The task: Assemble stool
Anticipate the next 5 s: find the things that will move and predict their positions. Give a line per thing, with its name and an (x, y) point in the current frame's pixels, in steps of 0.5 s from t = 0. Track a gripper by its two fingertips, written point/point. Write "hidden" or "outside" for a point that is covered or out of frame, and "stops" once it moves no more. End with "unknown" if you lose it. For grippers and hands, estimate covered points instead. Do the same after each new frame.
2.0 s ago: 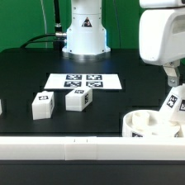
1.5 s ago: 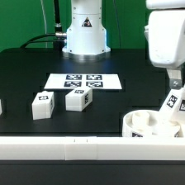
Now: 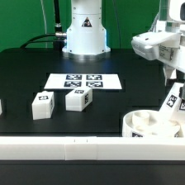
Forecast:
round white stool seat: (151, 128) (145, 126) (140, 124) (139, 121) (142, 119) (146, 120) (148, 123) (150, 126) (148, 126) (146, 126) (145, 126)
white tagged stool leg: (176, 104) (172, 104) (169, 103) (166, 102) (165, 103) (165, 103) (165, 104) (162, 105) (160, 108) (160, 110) (160, 110)
gripper: (183, 97)/(172, 90) (179, 96)/(171, 90) (166, 96)/(166, 89) (161, 96)/(167, 90) (154, 95)/(167, 92) (154, 95)/(172, 92) (156, 94)/(176, 93) (155, 95)/(173, 94) (154, 94)/(170, 93) (151, 93)/(183, 91) (148, 89)/(183, 85)

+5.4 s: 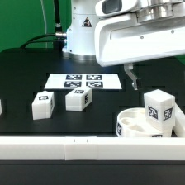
round white stool seat: (145, 126) (145, 126) (145, 126) (145, 126) (145, 126) (145, 126) (145, 126) (146, 127) (147, 128) (149, 128) (150, 128)
gripper: (143, 88)/(183, 83) (143, 89)/(181, 82) (152, 91)/(172, 84) (157, 94)/(164, 86) (171, 99)/(158, 90) (172, 101)/(148, 92) (175, 104)/(148, 95) (167, 102)/(153, 97) (163, 102)/(157, 97) (159, 102)/(161, 98) (157, 102)/(168, 98)

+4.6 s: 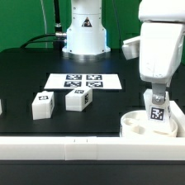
white tagged stool leg: (158, 111) (163, 112) (169, 112) (170, 112) (171, 112) stops
gripper: (159, 102)/(162, 98) (158, 102)/(170, 98) (160, 102)/(179, 100) (160, 101)/(181, 101) (162, 100)/(182, 102) (165, 99)/(182, 102) (165, 97)/outside (164, 88)/outside (159, 90)/outside (158, 92)/outside (161, 93)/outside

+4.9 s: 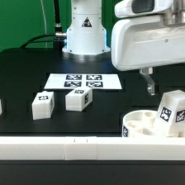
round white stool seat: (151, 128) (151, 128) (151, 128) (151, 128) (151, 128) (151, 128) (148, 127) (148, 126) (148, 124) (147, 123) (148, 122)
white tagged stool leg: (171, 113) (171, 113) (171, 113) (171, 113) (171, 113) (170, 113) (166, 110) (160, 110) (154, 110) (150, 110) (152, 111)
gripper: (159, 93)/outside (167, 96)/outside (171, 98)/(177, 88) (181, 101)/(167, 91) (183, 107)/(159, 96) (179, 106)/(158, 99) (172, 105)/(160, 99) (158, 105)/(154, 99) (146, 104)/(151, 99) (143, 105)/(154, 100) (141, 106)/(158, 103)

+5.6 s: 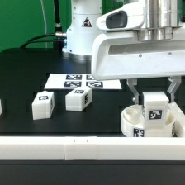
round white stool seat: (148, 122) (149, 124) (149, 127) (148, 128) stops
white tagged stool leg: (155, 111) (148, 112) (143, 113) (139, 115) stops
gripper: (143, 104)/(163, 103) (139, 105)/(159, 106) (133, 105)/(154, 106) (119, 90)/(158, 91) (96, 72)/(136, 71) (85, 76)/(123, 76) (50, 89)/(83, 91) (53, 88)/(86, 90) (55, 87)/(86, 88) (56, 86)/(87, 87) (56, 91)/(86, 93)

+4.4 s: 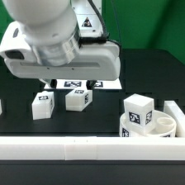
white tagged stool leg: (43, 105) (43, 105) (43, 105) (43, 105) (43, 105) (39, 105) stops
gripper: (56, 87)/(87, 88) (56, 89)/(86, 91) (58, 93)/(87, 96) (60, 94)/(89, 96) (63, 94)/(93, 96) (61, 100)/(90, 103) (62, 102)/(90, 104) (69, 102)/(83, 104) (76, 99)/(79, 100) (87, 71)/(87, 71) (86, 74)/(87, 74)

